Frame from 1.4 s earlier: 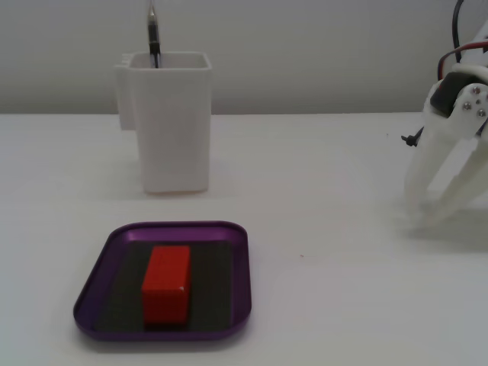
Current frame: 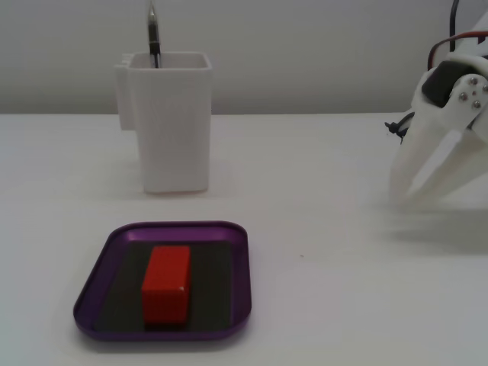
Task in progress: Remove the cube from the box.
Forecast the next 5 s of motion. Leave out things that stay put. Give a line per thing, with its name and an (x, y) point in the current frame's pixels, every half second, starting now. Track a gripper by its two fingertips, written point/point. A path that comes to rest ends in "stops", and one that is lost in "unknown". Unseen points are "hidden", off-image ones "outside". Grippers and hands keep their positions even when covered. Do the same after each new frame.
red block: (166, 284) (166, 284) (166, 284) (166, 284) (166, 284) (151, 250) (156, 171) (225, 153) (308, 204) (339, 245) (336, 245)
white robot gripper: (394, 201)/(404, 208) (379, 85)/(387, 98) (271, 116)/(329, 136) (182, 201)/(258, 217) (129, 266)/(208, 279) (117, 250)/(179, 263) (127, 177)/(180, 190) (195, 162)/(247, 169) (279, 211)/(328, 213) (319, 228)/(369, 233) (336, 176)/(387, 192)

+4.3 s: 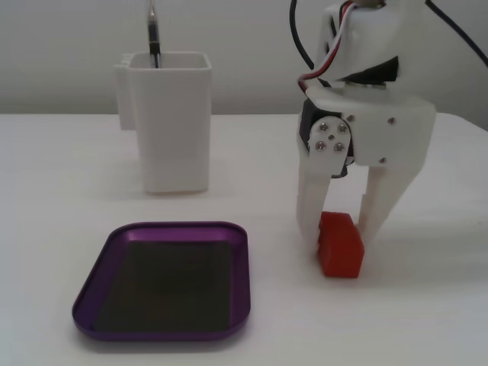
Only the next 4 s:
white robot gripper: (313, 249)/(361, 250) (330, 197)/(380, 208) (347, 145)/(398, 167) (354, 139)/(403, 167) (368, 185)/(398, 207) (395, 201)/(406, 211) stops

